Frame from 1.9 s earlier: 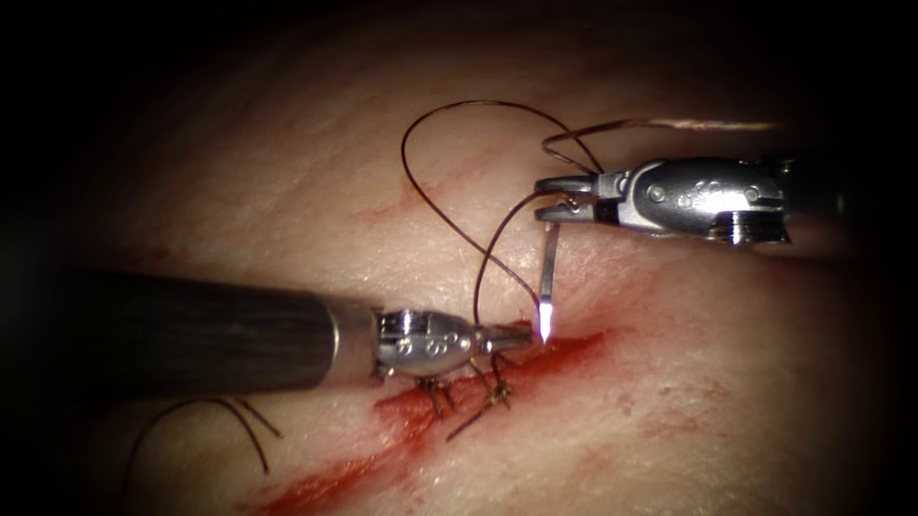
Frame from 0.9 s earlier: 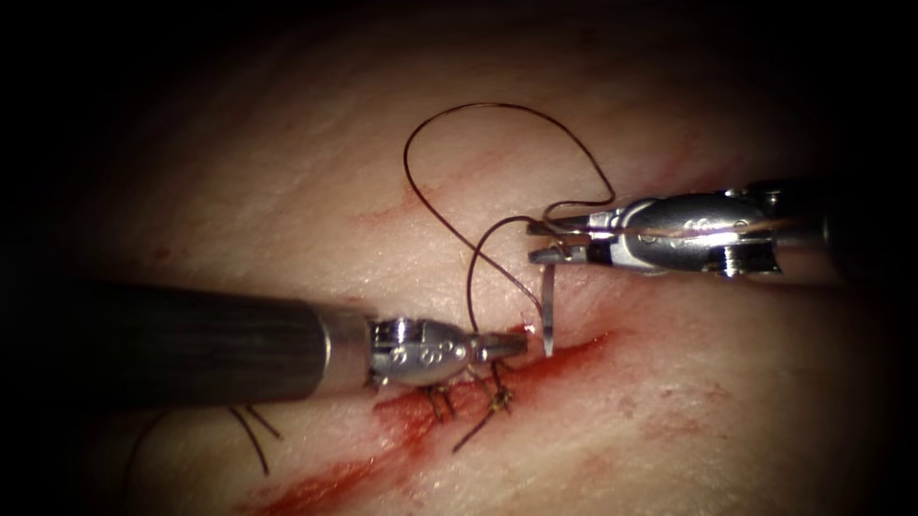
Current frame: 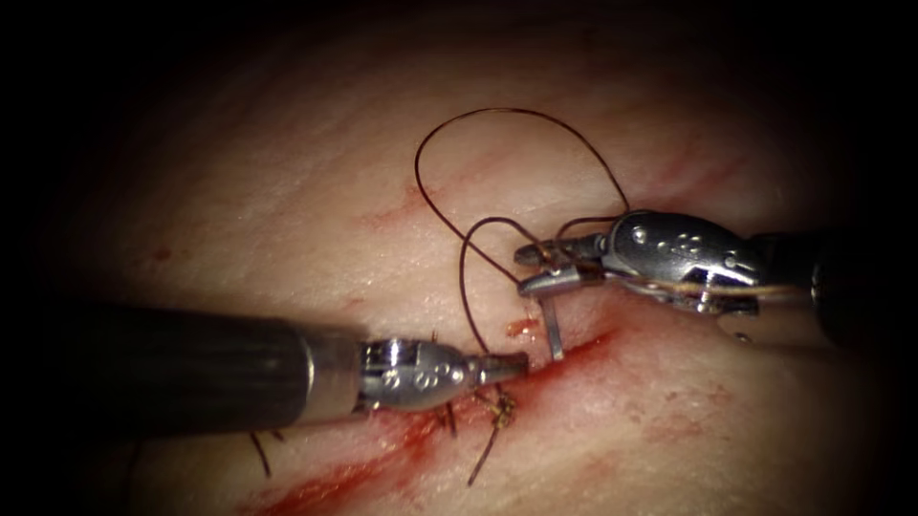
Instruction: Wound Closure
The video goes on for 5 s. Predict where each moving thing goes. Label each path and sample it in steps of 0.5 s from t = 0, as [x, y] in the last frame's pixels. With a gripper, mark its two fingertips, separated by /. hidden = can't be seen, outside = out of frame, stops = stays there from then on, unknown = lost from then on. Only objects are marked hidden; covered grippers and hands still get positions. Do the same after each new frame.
curved suture needle: [551, 312] [551, 305] [548, 301] [549, 300] [553, 298] [550, 300] [547, 300] [544, 298] [544, 304] [550, 332] [555, 334]
brown suture thread: [525, 234] [521, 221] [518, 214] [517, 210] [515, 204] [514, 201] [511, 199] [509, 197] [510, 197] [521, 200] [520, 181]
left gripper: [528, 360]/[528, 371] [555, 440]/[555, 454] [595, 474]/[595, 489] [593, 453]/[593, 467] [588, 444]/[588, 458] [583, 442]/[583, 455] [581, 440]/[581, 454] [579, 438]/[579, 452] [576, 435]/[576, 449] [567, 429]/[567, 441] [567, 429]/[567, 441]
right gripper: [516, 257]/[519, 288] [516, 247]/[518, 277] [514, 239]/[515, 269] [515, 235]/[515, 263] [520, 231]/[521, 259] [518, 238]/[519, 266] [514, 237]/[514, 266] [510, 233]/[509, 263] [503, 236]/[501, 264] [499, 239]/[496, 264] [541, 178]/[545, 228]

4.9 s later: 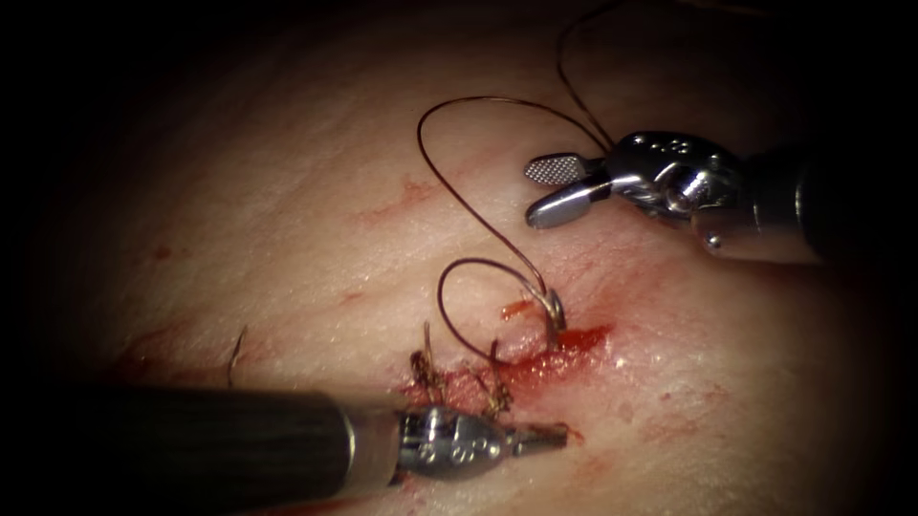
curved suture needle: [555, 334] [555, 334] [555, 334] [554, 335] [550, 330] [547, 329] [553, 325] [555, 314] [555, 312] [559, 323] [556, 354]
brown suture thread: [518, 178] [531, 195] [532, 204] [532, 207] [530, 206] [527, 208] [525, 204] [521, 189] [518, 183] [517, 191] [516, 198]
right gripper: [525, 169]/[528, 218] [607, 212]/[615, 269] [560, 248]/[568, 319] [524, 245]/[528, 325] [518, 254]/[518, 298] [513, 260]/[513, 293] [518, 257]/[516, 287] [514, 250]/[510, 274] [513, 261]/[510, 274] [521, 279]/[518, 290] [518, 314]/[515, 325]

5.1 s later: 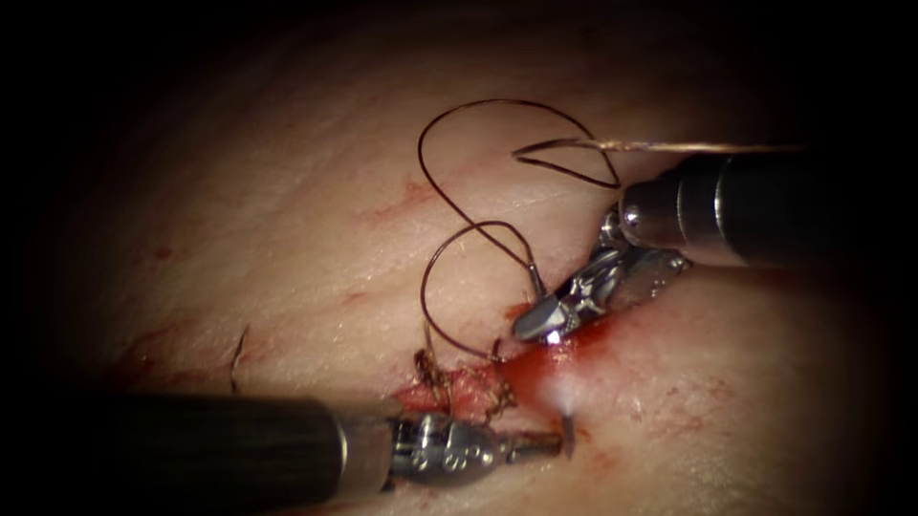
curved suture needle: [555, 361] [572, 406] [562, 384] [562, 370] [564, 386] [566, 403] [554, 401] [484, 327] [414, 254] [359, 182] [328, 114]
brown suture thread: [516, 199] [528, 199] [515, 228] [515, 209] [523, 214] [531, 219] [536, 221] [526, 216] [515, 211] [507, 204] [500, 194]
left gripper: [561, 439]/[561, 451] [564, 446]/[564, 459] [556, 440]/[556, 453] [559, 398]/[568, 472] [578, 420]/[585, 480] [597, 443]/[602, 488] [598, 445]/[602, 481] [528, 370]/[536, 412] [458, 295]/[470, 342] [400, 215]/[414, 266] [361, 130]/[373, 177]
right gripper: [516, 322]/[514, 333] [532, 365]/[529, 377] [525, 277]/[526, 312] [602, 274]/[612, 321] [623, 301]/[633, 350] [644, 329]/[654, 378] [660, 353]/[671, 403] [656, 364]/[667, 414] [652, 375]/[663, 425] [638, 377]/[647, 431] [608, 367]/[611, 431]

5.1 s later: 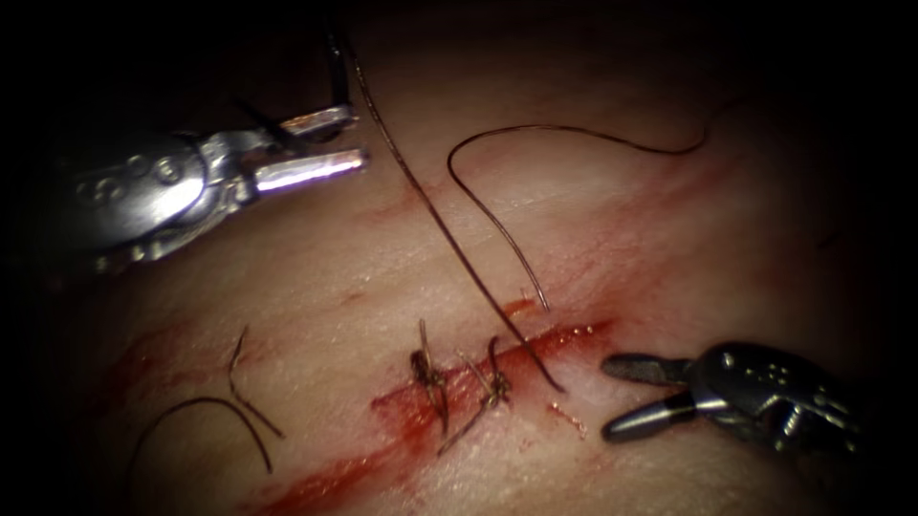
curved suture needle: [321, 100] [323, 107] [321, 110] [323, 116] [325, 121] [324, 124] [322, 123] [320, 123] [316, 123] [311, 122] [308, 122]
brown suture thread: [499, 192] [502, 192] [501, 192] [449, 224] [398, 256] [365, 273] [364, 271] stops
left gripper: [353, 113]/[364, 159] [354, 125]/[367, 168] [353, 129]/[366, 172] [358, 136]/[371, 179] [363, 142]/[377, 186] [364, 146]/[377, 190] [362, 145]/[375, 189] [359, 146]/[372, 191] [356, 146]/[369, 190] stops
right gripper: [602, 365]/[604, 431] [554, 351]/[551, 423] [528, 370]/[525, 390] [533, 405]/[529, 438] [538, 440]/[533, 487] [583, 410]/[569, 498] [587, 350]/[574, 429] [555, 367]/[548, 441] outside outside outside

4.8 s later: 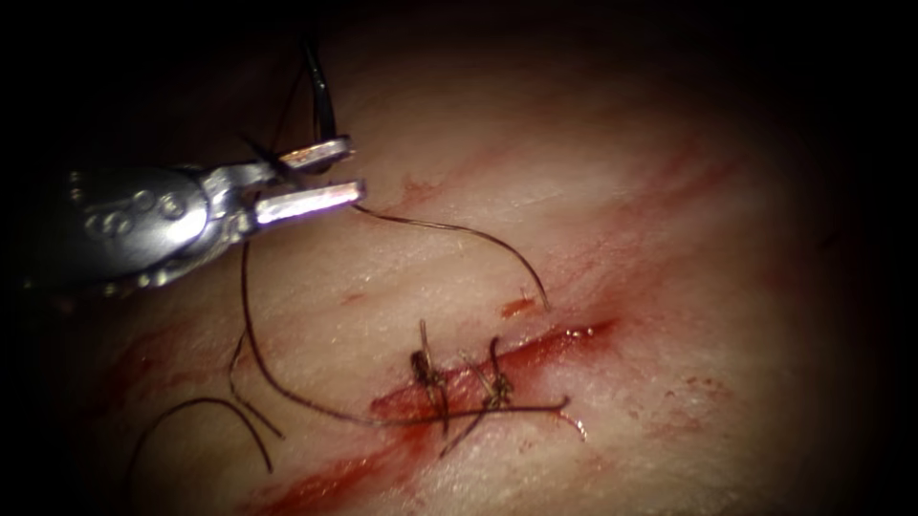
curved suture needle: [308, 122] [308, 122] [308, 122] [308, 122] [308, 122] [308, 122] [308, 122] [310, 122] [284, 110] [162, 52] [169, 49]
brown suture thread: [364, 264] [364, 264] [363, 262] [373, 258] [374, 285] [374, 312] [399, 300] [476, 275] [495, 265] [492, 225] [492, 229]
left gripper: [350, 145]/[363, 189] [350, 145]/[363, 189] [349, 145]/[363, 189] [349, 145]/[363, 189] [349, 145]/[363, 189] [350, 145]/[363, 189] [350, 145]/[363, 189] [351, 145]/[364, 188] [323, 133]/[337, 175] [184, 73]/[199, 107] [192, 70]/[207, 105]
right gripper: outside [574, 355]/[554, 437] [539, 340]/[518, 416] [539, 398]/[538, 419] outside outside [549, 466]/[546, 484] [674, 331]/[660, 424] [736, 378]/[724, 479] [696, 410]/[687, 496] [648, 391]/[643, 467]

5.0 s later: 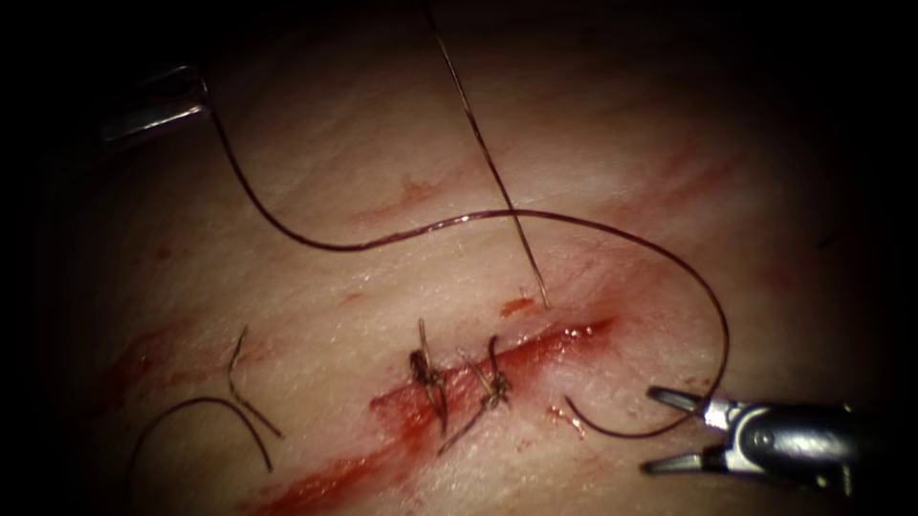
curved suture needle: [169, 49] [203, 69] [214, 75] [219, 78] [227, 83] stops
brown suture thread: [492, 229] [493, 238] [499, 253] [506, 270] [509, 297] [486, 324] [491, 297] [510, 278] [509, 278] [507, 287] [513, 294]
left gripper: [192, 70]/[207, 105] [226, 82]/[239, 123] [237, 86]/[249, 127] [242, 88]/[255, 128] [249, 92]/[261, 133] stops
right gripper: [648, 391]/[643, 467] [567, 371]/[560, 443] [567, 412]/[562, 465] [587, 469]/[585, 498] outside outside outside [819, 420]/[815, 502] [678, 360]/[676, 437] [573, 361]/[572, 435] [553, 391]/[553, 429]

